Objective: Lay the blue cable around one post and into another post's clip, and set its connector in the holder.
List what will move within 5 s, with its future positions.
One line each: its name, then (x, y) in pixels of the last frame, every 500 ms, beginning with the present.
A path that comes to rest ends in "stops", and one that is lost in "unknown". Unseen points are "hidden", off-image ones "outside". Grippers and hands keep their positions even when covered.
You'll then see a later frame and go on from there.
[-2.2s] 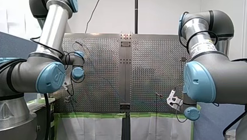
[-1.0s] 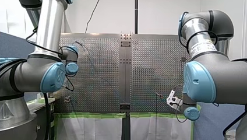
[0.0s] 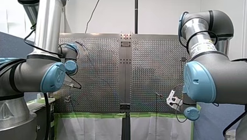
blue cable: (96, 78) (96, 78) (96, 78) (96, 79) (101, 97) (105, 115) (109, 126) (112, 126) (114, 125) (115, 121) (115, 115)
robot's left gripper: (70, 72) (71, 72) (70, 66) (70, 65) (70, 61) (69, 60) (74, 71) (78, 79) (82, 77) (87, 73) (96, 63)
robot's right gripper: (176, 101) (176, 101) (176, 101) (175, 101) (175, 101) (175, 101) (173, 100) (169, 94) (157, 83) (151, 68) (145, 51)

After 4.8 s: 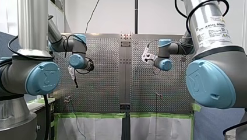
blue cable: (116, 118) (114, 111) (110, 108) (106, 107) (104, 106) (99, 106) (97, 105) (96, 105) (95, 104) (94, 104) (92, 103)
robot's left gripper: (92, 66) (103, 62) (110, 59) (112, 59) (115, 60) (111, 61) (108, 60) (103, 60) (103, 58) stops
robot's right gripper: (148, 58) (142, 41) (139, 41) (135, 40) (128, 38) (123, 37) (121, 36) (119, 36) stops

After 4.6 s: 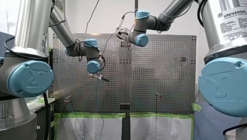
blue cable: (93, 104) (92, 102) (91, 101) (86, 95) (81, 89) (77, 87) (74, 86) (72, 86) (70, 85) (68, 85) (66, 85)
robot's left gripper: (101, 59) (101, 58) (96, 55) (88, 50) (79, 38) (77, 31) (74, 29) (71, 28) (69, 29) (67, 33) (66, 38)
robot's right gripper: (119, 33) (119, 34) (120, 34) (118, 35) (117, 33) (112, 33) (105, 37) (103, 40) (100, 36) (100, 29) (100, 27)

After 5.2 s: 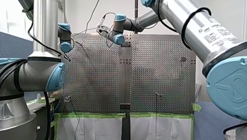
blue cable: (66, 85) (67, 88) (67, 89) (68, 89) (69, 88) (71, 86) (74, 82) (76, 77) (79, 71) (82, 68) (85, 68)
robot's left gripper: (67, 39) (69, 42) (69, 44) (69, 44) (71, 46) (72, 50) (73, 52) stops
robot's right gripper: (100, 29) (101, 35) (102, 37) (106, 37) (110, 39) (115, 42) (123, 49) (132, 54) (145, 48) (155, 52) (161, 57)

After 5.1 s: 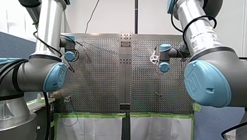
blue cable: (85, 68) (90, 66) (95, 65) (100, 68) (105, 71) (107, 77) (107, 82) (105, 84) (105, 83) (107, 84) (105, 83)
robot's right gripper: (162, 58) (174, 70) (185, 82) (191, 102) (199, 117) (202, 127) (203, 134) (198, 127) (200, 123) (202, 133) (194, 122)

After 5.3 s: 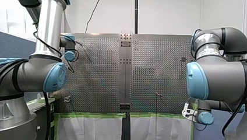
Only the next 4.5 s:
robot's left gripper: (73, 53) (73, 58) (72, 60) (74, 61) (76, 59) (76, 59) (76, 57) (73, 55) (67, 44) (68, 30)
robot's right gripper: (193, 117) (193, 104) (193, 90) (193, 89) (192, 89) (192, 89) (192, 89) (192, 89) (191, 89) (190, 89)

